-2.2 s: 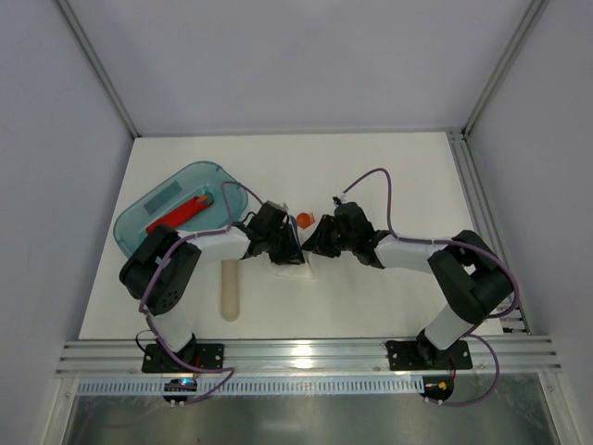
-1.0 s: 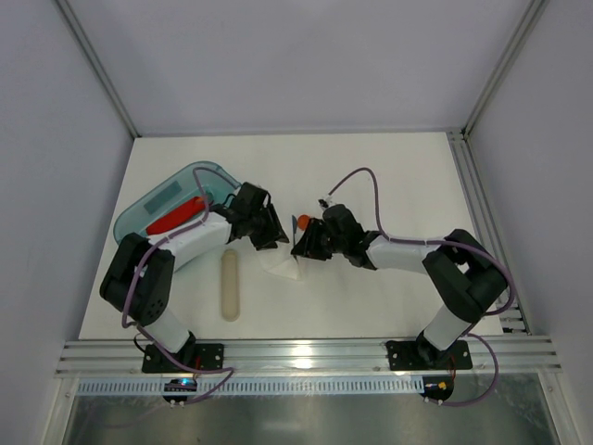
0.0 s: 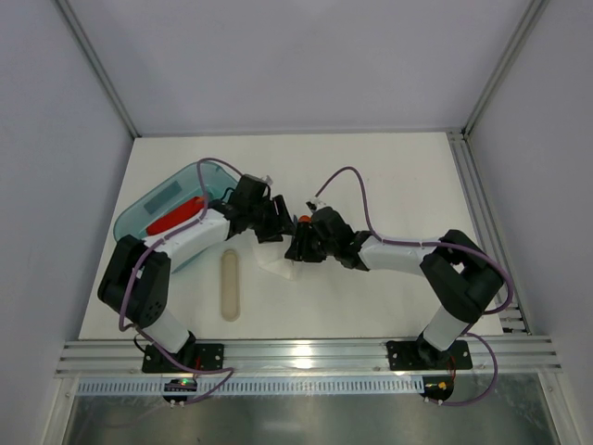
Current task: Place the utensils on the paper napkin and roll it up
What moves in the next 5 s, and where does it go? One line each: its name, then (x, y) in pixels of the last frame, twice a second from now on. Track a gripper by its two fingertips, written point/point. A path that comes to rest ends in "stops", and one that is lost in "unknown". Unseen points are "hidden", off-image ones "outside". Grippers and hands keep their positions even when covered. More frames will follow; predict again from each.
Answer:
robot's left gripper: (283, 239)/(298, 233) (280, 240)/(294, 235) (271, 237)/(286, 232) (259, 236)/(274, 229) (263, 239)/(276, 233) (270, 243)/(280, 238) (268, 245)/(278, 241) (263, 241)/(276, 235) (263, 237)/(276, 231) (269, 239)/(281, 234) (271, 246)/(280, 242)
robot's right gripper: (286, 256)/(295, 256) (281, 258)/(291, 257) (279, 252)/(289, 250) (278, 259)/(287, 255) (279, 264)/(288, 259) (281, 268)/(291, 261) (279, 267)/(290, 259) (274, 261)/(282, 256) (277, 256)/(282, 253) (275, 259)/(278, 257) (274, 259)/(278, 256)

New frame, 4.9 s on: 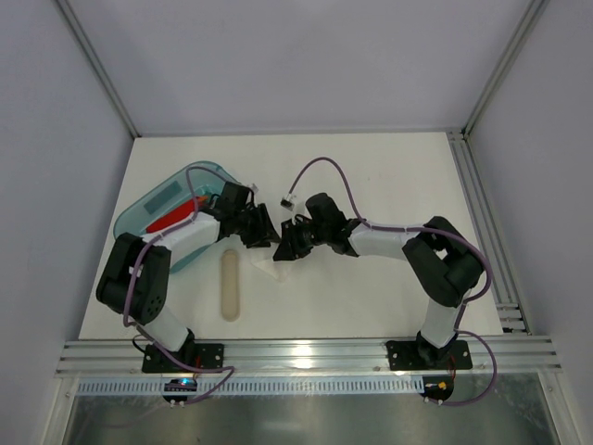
white paper napkin: (276, 257) (276, 258) (279, 257) (287, 259) (293, 260) stops
orange plastic spoon: hidden hidden (292, 248) (302, 248) (308, 248) (307, 248) (306, 248) (303, 248) (302, 247) (302, 248) hidden
blue plastic knife: hidden (286, 248) (287, 248) (296, 248) (302, 248) (302, 248) (301, 248) stops
robot's left gripper: (271, 244)/(280, 241) (273, 248)/(274, 248) (272, 252)/(274, 251) (287, 255)/(290, 254) stops
robot's right gripper: (274, 259)/(277, 256) (284, 256)/(289, 254) (303, 248)/(309, 246) (315, 242)/(320, 242) (300, 268)/(301, 268) (301, 276)/(301, 276) (300, 280)/(301, 279) (305, 279)/(306, 279) (294, 228)/(294, 228) (290, 234)/(290, 234) (286, 234)/(287, 234)

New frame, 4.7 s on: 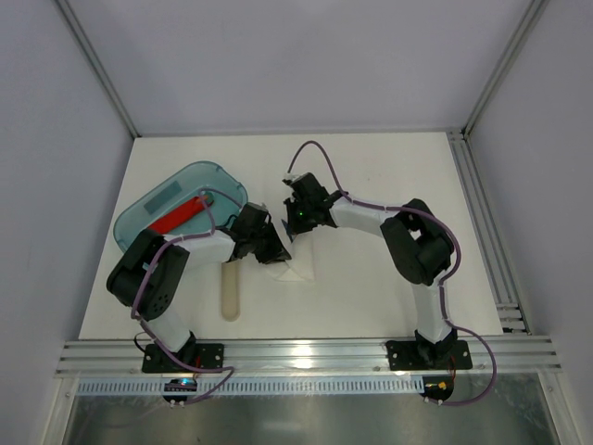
robot's left gripper: (287, 259)/(290, 257) (287, 258)/(289, 257) (287, 258)/(289, 257) (287, 258)/(289, 257) (287, 258)/(289, 257) (287, 258)/(289, 257) (288, 258)/(290, 257) (288, 260)/(291, 258) (268, 260)/(281, 255) (269, 268)/(282, 263) (284, 284)/(295, 278)
robot's right gripper: (288, 233)/(289, 233) (287, 234)/(288, 234) (292, 233)/(292, 233) (295, 231)/(295, 231) (299, 230)/(299, 230) (296, 228)/(296, 228) (297, 253)/(297, 253) (300, 256)/(300, 256) stops

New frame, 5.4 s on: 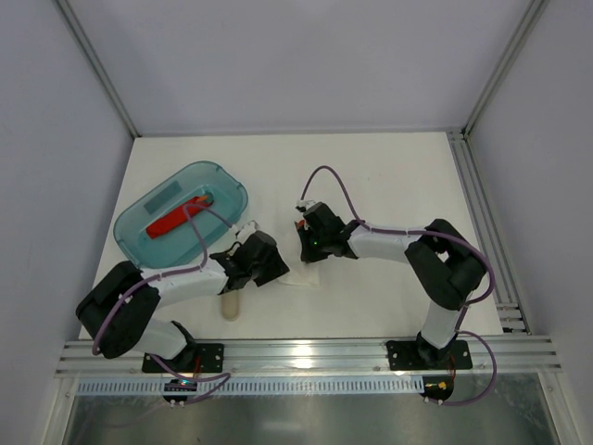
white paper napkin: (300, 264) (302, 263) (307, 261) (311, 260) stops
robot's left gripper: (275, 274)/(287, 268) (284, 255)/(286, 254) (305, 255)/(305, 255) (311, 251)/(312, 251) (312, 251)/(312, 251) (311, 250)/(311, 250) (313, 249)/(314, 249) (320, 253)/(320, 253) (323, 253)/(323, 253) stops
robot's right gripper: (303, 259)/(303, 259) (303, 259)/(303, 259) (303, 259)/(303, 259) (304, 261)/(304, 261) (303, 264)/(304, 264) (309, 259)/(312, 259) (316, 258)/(320, 258) (315, 259)/(317, 259) (323, 263)/(331, 263) (324, 261)/(336, 262) (320, 265)/(331, 266)

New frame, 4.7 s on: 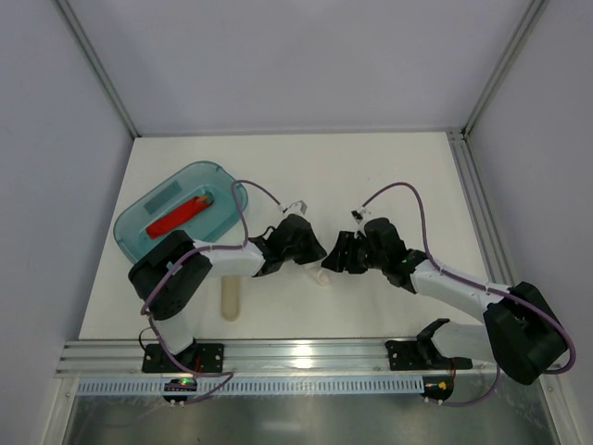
robot's left gripper: (325, 253)/(326, 253) (326, 254)/(326, 253) (326, 253)/(327, 253) (327, 253)/(328, 252) (328, 253)/(329, 253) (330, 257)/(331, 257) (332, 258)/(333, 258) (332, 258)/(333, 258) (332, 260)/(334, 259) (325, 247)/(335, 246) (320, 268)/(324, 267)
robot's right gripper: (323, 264)/(335, 264) (320, 268)/(330, 268) (315, 268)/(322, 269) (317, 280)/(319, 280) (317, 281)/(322, 282) (323, 277)/(327, 278) (327, 279)/(332, 280) (332, 282)/(333, 282) stops

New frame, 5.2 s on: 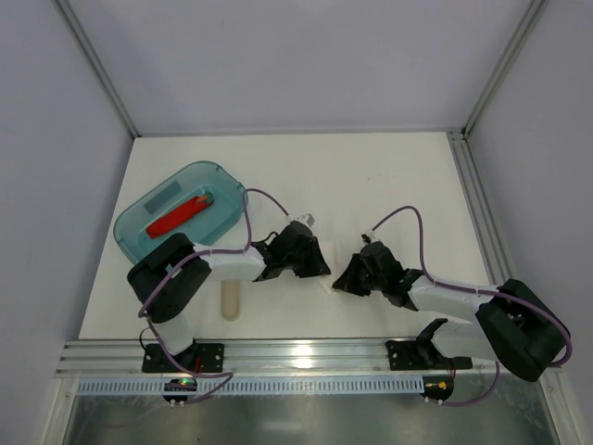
white paper napkin: (323, 267) (325, 268) (327, 269) (326, 271) (323, 275) (323, 275) (321, 276) (316, 277) stops
robot's left gripper: (326, 272)/(330, 272) (329, 274)/(332, 274) (329, 274)/(332, 274) (327, 276)/(330, 275) (321, 281)/(328, 281) (321, 282)/(327, 282) (319, 282)/(328, 282) (319, 293)/(325, 293) (315, 299)/(320, 300) stops
robot's right gripper: (334, 285)/(335, 285) (335, 281)/(342, 284) (337, 254)/(347, 257) (339, 264)/(339, 264) (342, 267)/(342, 267) (332, 257)/(332, 257) (331, 287)/(331, 287) (324, 291)/(324, 291) (324, 288)/(325, 288) (317, 239)/(328, 240) (313, 255)/(325, 254)

